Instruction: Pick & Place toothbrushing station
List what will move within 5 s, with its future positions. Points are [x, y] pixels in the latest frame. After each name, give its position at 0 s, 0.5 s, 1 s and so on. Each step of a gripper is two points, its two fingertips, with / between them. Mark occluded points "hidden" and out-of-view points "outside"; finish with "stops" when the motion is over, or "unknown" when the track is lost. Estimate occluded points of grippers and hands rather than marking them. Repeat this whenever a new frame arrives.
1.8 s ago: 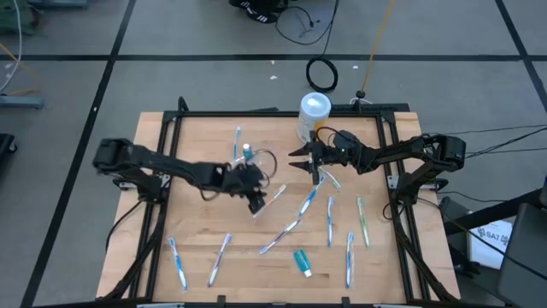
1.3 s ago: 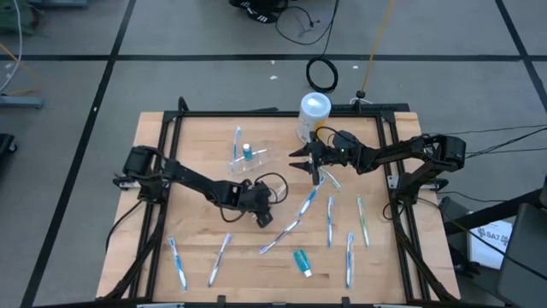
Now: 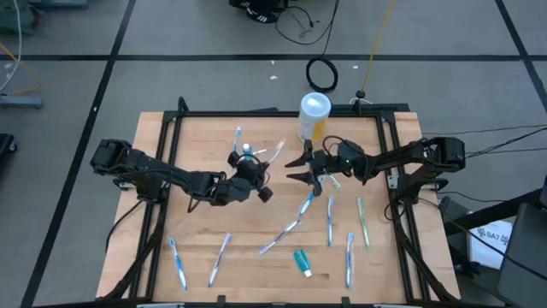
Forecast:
pink toothbrush: [272, 160] [277, 163] [284, 166] [283, 165] [283, 164] [284, 162] [285, 153] [275, 148] [267, 148] stops
robot's left gripper: [269, 164]/[269, 164] [277, 165]/[277, 165] [283, 167]/[284, 168] [282, 165]/[284, 168] [282, 166]/[284, 170] [281, 163]/[286, 171] [254, 155]/[262, 167] [246, 145]/[254, 157] [240, 148]/[248, 159] [242, 158]/[249, 170] [222, 187]/[232, 194]
robot's right gripper: [286, 174]/[285, 166] [285, 164]/[286, 156] [284, 164]/[285, 157] [285, 161]/[285, 161] [284, 162]/[284, 162] [284, 162]/[284, 161] [286, 153]/[286, 152] [268, 145]/[268, 144] [265, 142]/[265, 142] [267, 146]/[270, 141] [272, 147]/[277, 139]

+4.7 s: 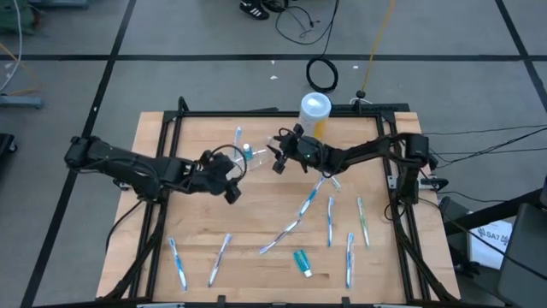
blue and white toothbrush: [178, 264] [178, 264] [178, 264] [178, 264] hidden hidden hidden [194, 232] [198, 230] stops
robot's left gripper: [235, 167]/[243, 177] [220, 202]/[230, 207] [194, 249]/[207, 252] [175, 269]/[189, 270] [167, 271]/[180, 273] [185, 260]/[197, 263] [186, 249]/[198, 252] [181, 223]/[194, 224] [181, 222]/[194, 220] [183, 222]/[196, 220] [188, 222]/[200, 221]
robot's right gripper: [267, 145]/[271, 137] [275, 143]/[279, 134] [275, 141]/[279, 131] stops

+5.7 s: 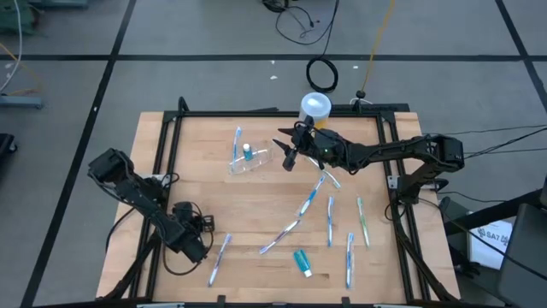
blue and white toothbrush: [199, 232] [210, 222] [219, 194] [221, 160] [236, 153] [238, 126] [236, 136] [235, 143] [235, 149] stops
robot's left gripper: [191, 221]/[198, 220] [207, 212]/[208, 212] [218, 185]/[218, 185] [215, 147]/[215, 147] [228, 146]/[228, 146] [238, 124]/[238, 124] [238, 134]/[238, 134] [234, 140]/[234, 140] [234, 147]/[235, 148] [235, 150]/[236, 151] [233, 148]/[239, 154]
robot's right gripper: [274, 139]/[279, 130] [274, 140]/[279, 131] [277, 153]/[280, 145] [280, 170]/[282, 160] [280, 169]/[282, 160] [279, 170]/[281, 160] [278, 169]/[280, 160] [278, 169]/[280, 160] [278, 169]/[280, 160] [278, 170]/[280, 160] [299, 156]/[302, 147]

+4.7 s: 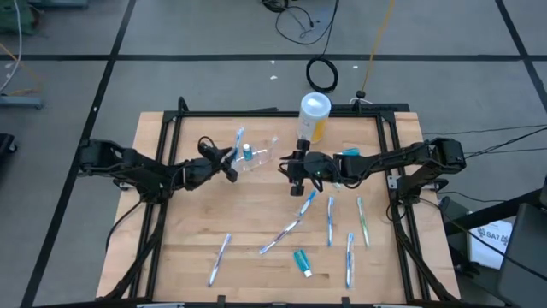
teal toothpaste tube: [347, 154] [347, 154] [347, 154] hidden hidden hidden [353, 158] [336, 164] [308, 173] [286, 184] [284, 185]
robot's left gripper: [233, 149]/[238, 153] [232, 147]/[239, 154] [231, 143]/[237, 150] [231, 144]/[237, 151] [231, 143]/[236, 150] [229, 141]/[235, 147] [229, 141]/[235, 147] [230, 141]/[236, 147] [230, 141]/[236, 147] [235, 146]/[239, 153] [254, 170]/[254, 181]
robot's right gripper: [279, 168]/[280, 159] [311, 159]/[314, 150] [326, 156]/[329, 148] [329, 148]/[332, 140] [338, 156]/[339, 148] [339, 161]/[340, 153] [343, 161]/[344, 155] [338, 163]/[338, 158] [307, 168]/[307, 163] [282, 189]/[280, 183] [279, 185]/[277, 179]

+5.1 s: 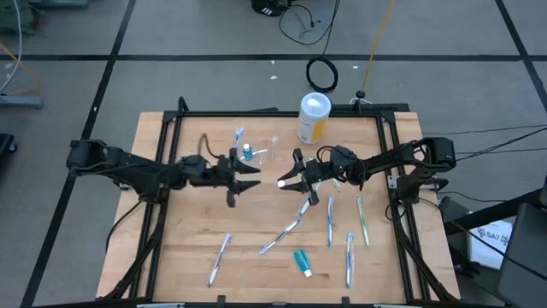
teal toothpaste tube: [284, 185] [287, 196] [287, 197] [286, 197] [286, 198] [285, 190] [281, 174] [280, 168] stops
robot's left gripper: [261, 172]/[261, 182] [287, 190]/[285, 200] [288, 196]/[285, 206] [288, 198]/[286, 204] [288, 197]/[286, 204] [288, 192]/[287, 199] [277, 166]/[279, 172] [280, 165]/[282, 171] stops
robot's right gripper: [280, 187]/[278, 181] [286, 197]/[283, 191] [286, 198]/[283, 192] [286, 198]/[283, 192] [286, 198]/[281, 189] [293, 196]/[288, 187] [302, 186]/[298, 177] [291, 180]/[290, 170] [285, 178]/[285, 168] stops

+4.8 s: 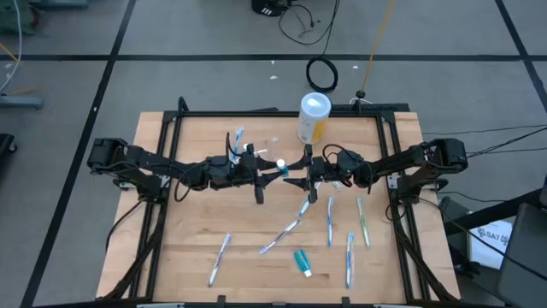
teal toothpaste tube: [282, 168] [282, 167] [282, 169] [281, 170] [282, 172] [283, 173] [282, 174] [276, 169] [262, 158] [249, 151] [249, 151]
robot's left gripper: [283, 165]/[284, 171] [282, 165]/[284, 172] [282, 166]/[284, 173] [279, 165]/[283, 177] [278, 162]/[281, 176] [281, 169]/[282, 177] [281, 168]/[282, 175] [279, 167]/[280, 172] [258, 151]/[261, 156] [247, 143]/[251, 147] [248, 147]/[252, 150]

